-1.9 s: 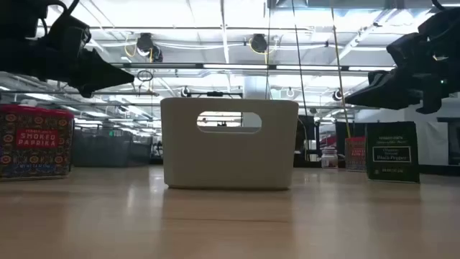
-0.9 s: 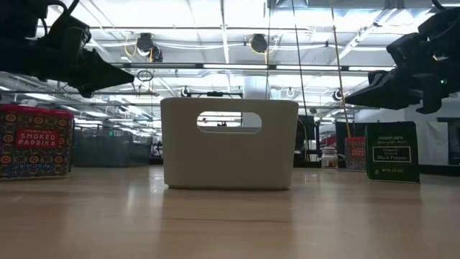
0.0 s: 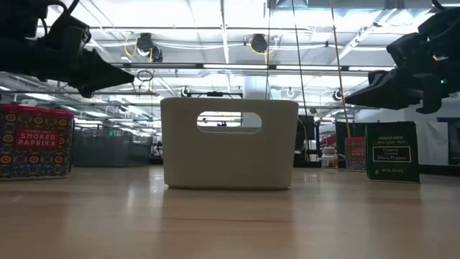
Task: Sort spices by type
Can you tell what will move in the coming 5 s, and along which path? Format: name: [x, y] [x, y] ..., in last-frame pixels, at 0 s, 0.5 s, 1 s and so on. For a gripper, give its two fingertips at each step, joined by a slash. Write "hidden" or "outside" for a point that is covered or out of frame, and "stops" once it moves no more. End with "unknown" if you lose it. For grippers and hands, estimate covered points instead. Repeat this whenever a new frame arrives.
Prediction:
robot's left gripper: [135, 79]/[135, 79] [135, 79]/[135, 79] [135, 79]/[135, 79] [133, 89]/[133, 88] [133, 53]/[133, 53] [145, 23]/[144, 23] [155, 21]/[155, 21] [165, 10]/[165, 10] [189, 34]/[189, 34] [202, 61]/[202, 61] [148, 35]/[148, 35]
robot's right gripper: [346, 102]/[346, 102] [346, 102]/[346, 102] [346, 101]/[346, 101] [342, 78]/[342, 78] [344, 34]/[344, 34] outside [292, 2]/[292, 2] [289, 15]/[289, 15] [290, 37]/[290, 37] [286, 33]/[286, 33] [293, 23]/[293, 23]

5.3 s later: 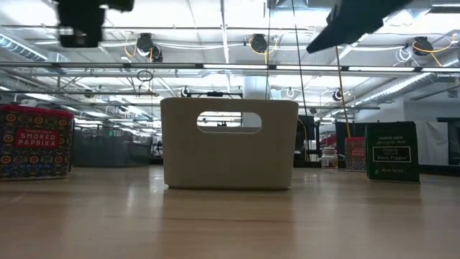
robot's left gripper: [97, 45]/[97, 44] [53, 16]/[53, 15] [63, 34]/[63, 33] [56, 74]/[54, 65] [53, 86]/[52, 78] [49, 96]/[45, 91] [54, 102]/[51, 101] [45, 109]/[43, 110] [42, 112]/[38, 111] [44, 100]/[41, 95] [43, 109]/[43, 104]
robot's right gripper: [309, 49]/[309, 49] outside [297, 16]/[297, 16] [294, 11]/[294, 11] [296, 14]/[296, 14] [296, 15]/[296, 15] [297, 17]/[297, 17] [301, 17]/[301, 17] stops

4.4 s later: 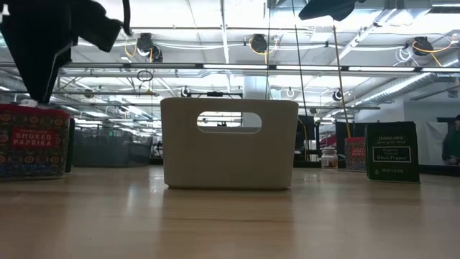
red smoked paprika tin: [32, 142] [31, 142] [31, 142] [29, 142] [29, 142] [45, 133] [84, 110] [124, 87] [145, 81] [140, 99] [135, 120]
robot's left gripper: [44, 105]/[39, 101] [45, 105]/[46, 98] [39, 117]/[39, 113] [34, 130]/[31, 125] [33, 133]/[29, 129] [43, 118]/[36, 110] [115, 58]/[113, 42] [152, 59]/[150, 54] [147, 77]/[144, 76] [142, 91]/[140, 92] [136, 116]/[133, 117]
robot's right gripper: [301, 17]/[301, 17] [301, 17]/[301, 17] [301, 17]/[301, 17] [301, 17]/[301, 17] [301, 17]/[301, 17] [301, 17]/[301, 17] [301, 16]/[301, 16] [301, 17]/[301, 17] [287, 26]/[287, 26] [277, 53]/[277, 53] [273, 58]/[273, 58]

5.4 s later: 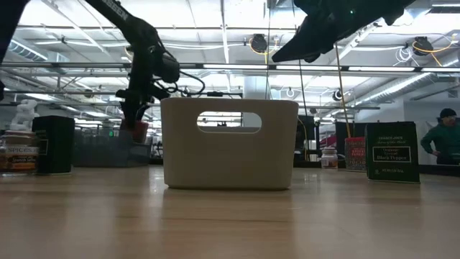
red smoked paprika tin: [134, 134] [139, 139] [138, 142] [139, 145] stops
robot's left gripper: [136, 128]/[130, 129] [141, 133]/[136, 134] [139, 132]/[133, 134] [138, 131]/[132, 133] [148, 109]/[146, 107] [169, 87]/[164, 74] [178, 82]/[166, 63] [200, 23]/outside outside outside [196, 39]/[186, 21]
robot's right gripper: [274, 59]/[274, 59] [275, 61]/[275, 61] [275, 61]/[275, 61] [275, 62]/[275, 62] [275, 61]/[275, 61] [275, 56]/[275, 56] [288, 57]/[288, 57] [301, 36]/[301, 36] [316, 15]/[306, 32] [322, 36]/[309, 59] [314, 83]/[309, 94]

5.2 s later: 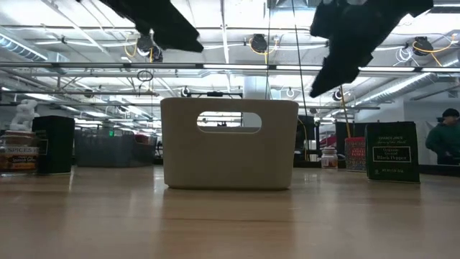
red smoked paprika tin: [358, 154] [358, 154] [358, 154] [358, 154] [358, 154] [358, 154] [357, 154] [348, 142] [332, 117] [319, 96] [307, 75]
robot's left gripper: [205, 52]/[201, 40] [215, 53]/[210, 41] [217, 44]/[210, 32] [217, 44]/[208, 33] [214, 55]/[205, 43] [213, 56]/[204, 44] [213, 56]/[204, 44] [213, 56]/[204, 44] [219, 39]/[212, 24] [236, 35]/[234, 17] [273, 45]/[275, 23]
robot's right gripper: [316, 89]/[314, 95] [352, 112]/[357, 113] [362, 120]/[371, 117] [367, 137]/[375, 134] [363, 144]/[371, 143] [364, 149]/[372, 147] [366, 148]/[371, 147] [364, 137]/[368, 138] [329, 96]/[329, 101] [310, 78]/[305, 87] [321, 61]/[311, 73]

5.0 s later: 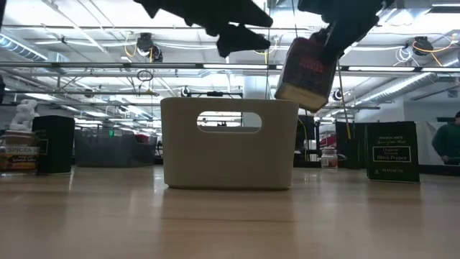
red smoked paprika tin: [307, 75] [305, 74] [304, 74] [300, 72] [295, 68] [290, 66] [288, 67] [286, 68] [239, 57] [172, 68] [144, 89]
robot's left gripper: [273, 45]/[275, 23] [290, 45]/[296, 24] [295, 50]/[304, 31] [295, 49]/[304, 31] [293, 53]/[303, 36] [293, 54]/[302, 37] [294, 52]/[301, 39] [292, 56]/[298, 44] [248, 32]/[249, 20] [166, 62]/[168, 62] [150, 92]/[149, 96]
robot's right gripper: [321, 61]/[311, 73] [319, 61]/[309, 72] [318, 60]/[308, 72] [317, 59]/[307, 71] [311, 54]/[301, 66] [306, 51]/[297, 64] [307, 51]/[297, 64] [315, 43]/[300, 58] [334, 30]/[321, 45] [336, 53]/[324, 65] [325, 43]/[314, 56]

